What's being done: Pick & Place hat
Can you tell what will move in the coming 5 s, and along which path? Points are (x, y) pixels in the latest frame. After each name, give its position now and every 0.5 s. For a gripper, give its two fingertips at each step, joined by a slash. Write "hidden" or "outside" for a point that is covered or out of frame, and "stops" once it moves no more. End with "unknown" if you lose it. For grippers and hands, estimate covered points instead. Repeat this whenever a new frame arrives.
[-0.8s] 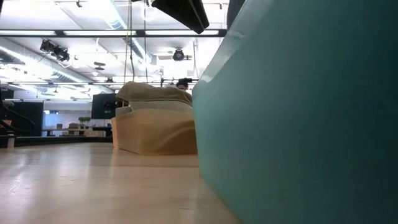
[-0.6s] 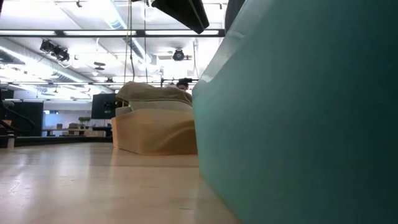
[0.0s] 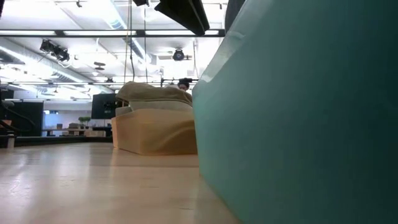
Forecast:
teal plastic bin: (305, 113) (298, 113) (295, 113) stops
robot's left gripper: (208, 29)/(203, 33) (208, 28)/(203, 33) outside outside (122, 21)/(122, 14) (110, 33)/(106, 27) (110, 54)/(108, 50) (110, 60)/(107, 57) stops
robot's right gripper: outside outside outside outside (307, 2)/(307, 2) (316, 16)/(316, 16) (321, 29)/(321, 29) (320, 48)/(319, 48) stops

